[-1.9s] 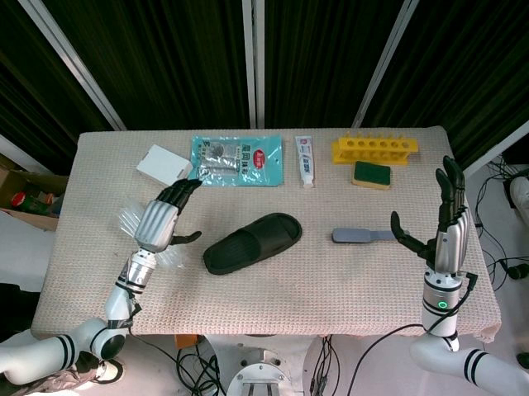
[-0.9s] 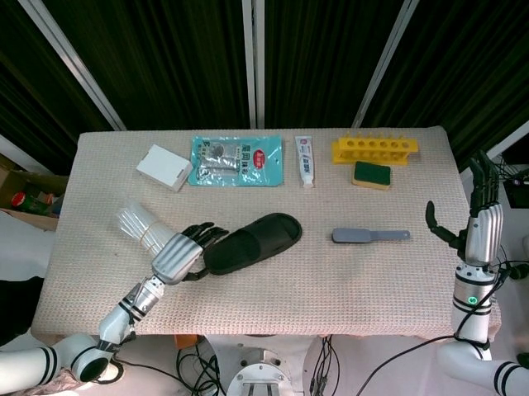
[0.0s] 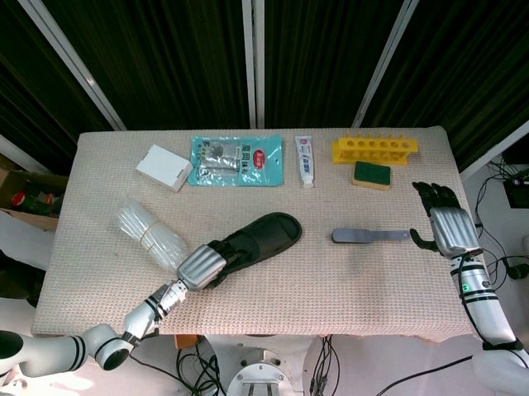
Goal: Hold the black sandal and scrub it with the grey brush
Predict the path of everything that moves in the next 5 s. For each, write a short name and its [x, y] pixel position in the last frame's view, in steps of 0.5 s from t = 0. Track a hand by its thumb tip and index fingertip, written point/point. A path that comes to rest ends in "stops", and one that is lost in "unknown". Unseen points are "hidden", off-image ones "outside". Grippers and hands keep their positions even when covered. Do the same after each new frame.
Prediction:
grey brush: [369, 236] [369, 236] [369, 236] [369, 236] [369, 236] [369, 236] [370, 236] [371, 235] [372, 232] [371, 221] [343, 214]
right robot hand: [412, 229]/[412, 183] [386, 247]/[379, 200] [378, 244]/[370, 207] [369, 244]/[363, 216] [366, 243]/[360, 221] [364, 243]/[360, 225] [364, 243]/[360, 227] [365, 242]/[361, 226] [366, 238]/[364, 223] [365, 226]/[363, 211] [338, 221]/[334, 206]

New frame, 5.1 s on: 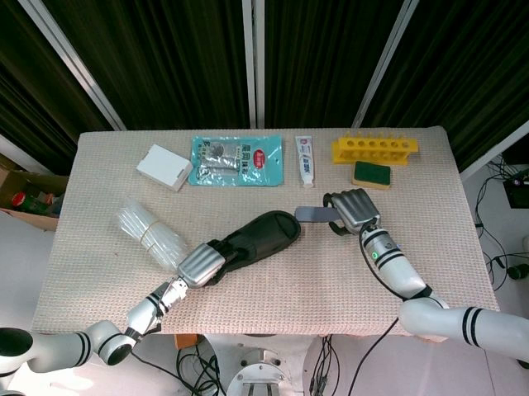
grey brush: [335, 215] [304, 225] [299, 225] [305, 222] [284, 225] [283, 223] [307, 220] [272, 228] [287, 212] [354, 221] [367, 239]
left robot hand: [225, 272]/[246, 251] [224, 273]/[245, 251] [223, 273]/[243, 252] [223, 273]/[242, 253] [223, 273]/[241, 253] [224, 272]/[242, 253] [224, 272]/[242, 252] [223, 272]/[241, 252] [223, 273]/[241, 253] [219, 268]/[238, 249] [209, 256]/[228, 237]
right robot hand: [330, 221]/[325, 206] [299, 233]/[292, 214] [294, 233]/[287, 214] [300, 230]/[294, 212] [281, 233]/[271, 214] [281, 232]/[270, 213] [302, 229]/[296, 211] [269, 236]/[259, 216] [283, 219]/[275, 203] [349, 228]/[343, 212] [363, 246]/[356, 231]

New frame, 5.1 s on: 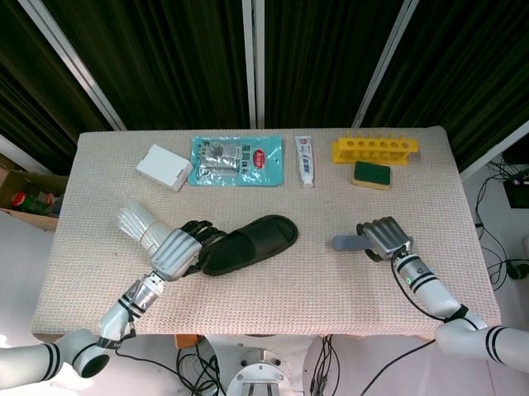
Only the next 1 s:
left robot hand: [207, 254]/[226, 234] [198, 244]/[215, 224] [146, 248]/[130, 197]
right robot hand: [366, 249]/[359, 234] [373, 262]/[352, 219] [420, 256]/[430, 200]

